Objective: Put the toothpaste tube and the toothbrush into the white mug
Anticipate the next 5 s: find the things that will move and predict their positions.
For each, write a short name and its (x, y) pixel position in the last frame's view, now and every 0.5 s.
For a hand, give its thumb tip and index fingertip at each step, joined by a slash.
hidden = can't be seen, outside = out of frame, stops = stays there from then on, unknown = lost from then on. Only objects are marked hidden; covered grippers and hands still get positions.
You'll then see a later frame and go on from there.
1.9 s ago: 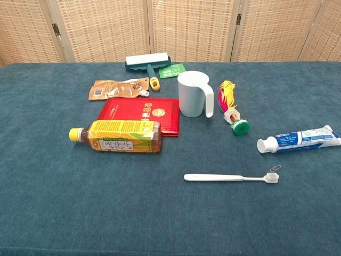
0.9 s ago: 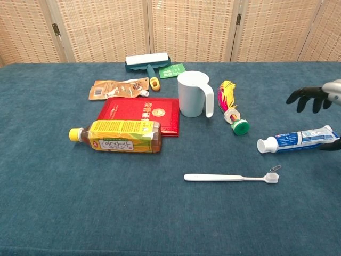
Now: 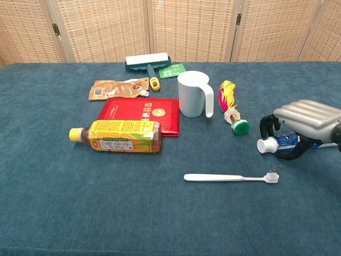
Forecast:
blue and white toothpaste tube: (299, 140) (291, 141) (261, 117) (241, 112) (250, 125) (278, 152) (283, 159) (283, 159) (282, 156) (265, 82) (239, 31)
five-fingered robot hand: (277, 155)/(264, 137) (267, 145)/(258, 127) (250, 110)/(246, 89) (241, 96)/(240, 75) (259, 116)/(249, 91) (297, 115)/(279, 64) (308, 149)/(280, 107) (288, 173)/(267, 145) (277, 162)/(266, 146) (261, 85)/(258, 64) (234, 31)/(239, 9)

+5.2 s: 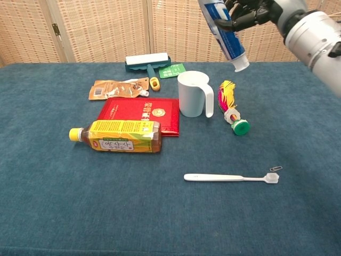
blue and white toothpaste tube: (222, 23) (192, 29) (178, 44) (183, 52) (186, 62) (190, 74) stops
five-fingered robot hand: (216, 22)/(224, 3) (188, 33)/(194, 12) (175, 43)/(180, 26) (179, 51)/(185, 34) (184, 58)/(189, 40) (189, 57)/(191, 30) (203, 45)/(207, 4) (235, 35)/(224, 1) (244, 114)/(230, 98) (218, 171)/(202, 155) (211, 182)/(195, 168)

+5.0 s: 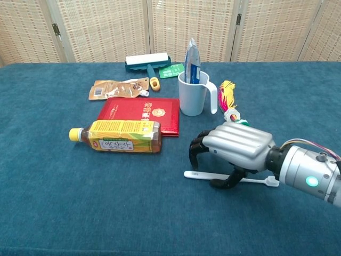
white toothbrush: (231, 178) (230, 178) (221, 169) (219, 166) (218, 167) (212, 159) (203, 145) (201, 120) (206, 127) (229, 126) (238, 149)
five-fingered robot hand: (211, 182)/(195, 168) (204, 182)/(190, 170) (202, 178)/(195, 172) (205, 183)/(196, 171) (201, 185)/(193, 175) (196, 171)/(190, 165) (193, 150)/(188, 145) (201, 109)/(186, 100) (214, 104)/(209, 94) (243, 110)/(237, 87) (275, 101)/(276, 57)

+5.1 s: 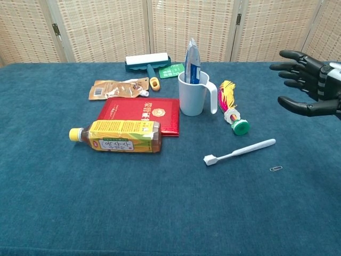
white toothbrush: (239, 152) (243, 157) (243, 157) (243, 157) (243, 158) (245, 156) (247, 128) (247, 64) (235, 24) (212, 31) (206, 41)
five-fingered robot hand: (279, 99)/(281, 53) (260, 133)/(246, 115) (241, 161)/(228, 150) (245, 166)/(231, 153) (241, 165)/(233, 156) (240, 162)/(237, 158) (243, 135)/(240, 129) (247, 67)/(247, 58) (235, 21)/(239, 13) (212, 26)/(216, 20) (206, 37)/(209, 31)

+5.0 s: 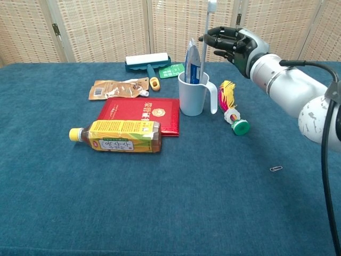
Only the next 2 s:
white toothbrush: (205, 42) (205, 73) (206, 80) stops
five-fingered robot hand: (205, 38)/(208, 32) (207, 42)/(210, 30) (241, 45)/(236, 27) outside outside

